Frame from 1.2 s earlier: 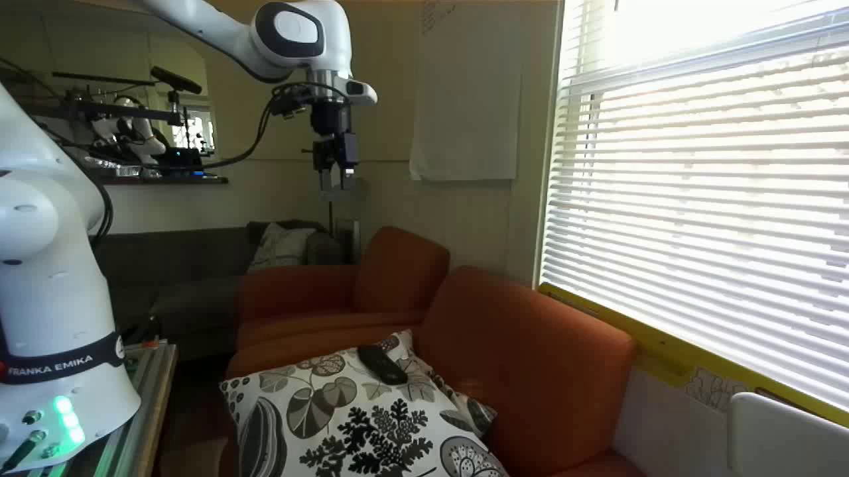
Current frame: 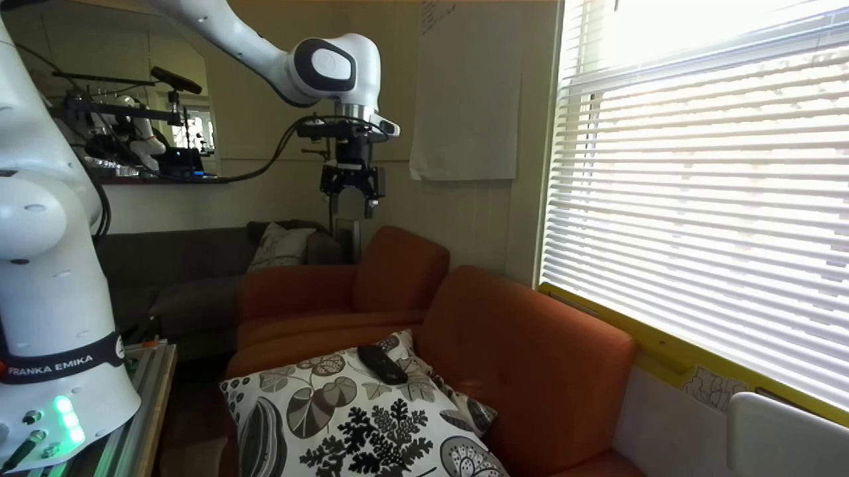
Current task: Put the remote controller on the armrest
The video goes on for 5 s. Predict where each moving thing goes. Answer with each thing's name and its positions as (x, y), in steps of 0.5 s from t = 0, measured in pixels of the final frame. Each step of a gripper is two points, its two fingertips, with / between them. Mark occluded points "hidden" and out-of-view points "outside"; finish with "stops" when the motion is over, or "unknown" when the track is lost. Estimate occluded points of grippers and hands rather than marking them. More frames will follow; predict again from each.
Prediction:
gripper: (370, 218)/(338, 215) (380, 231)/(345, 226) (386, 259)/(346, 254) (409, 292)/(369, 290) (410, 302)/(372, 302) (407, 342)/(374, 343) (406, 348)/(374, 348) (403, 355)/(372, 359) (396, 360)/(367, 365) (393, 364)/(370, 369) (392, 364)/(375, 369)

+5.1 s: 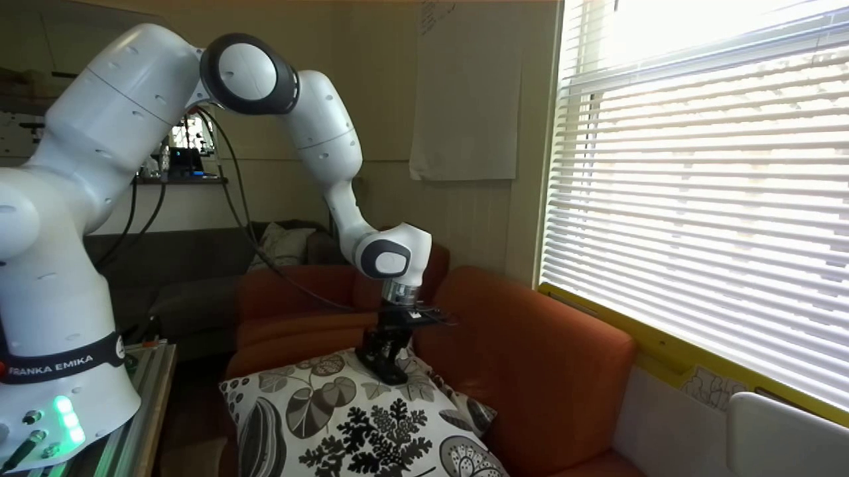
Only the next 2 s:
black remote controller: (381, 366) (353, 346) (325, 327) (320, 324) (319, 322)
gripper: (392, 364)/(374, 368) (356, 337)/(342, 340) (330, 324)/(320, 327) (324, 321)/(319, 325) (325, 319)/(323, 324)

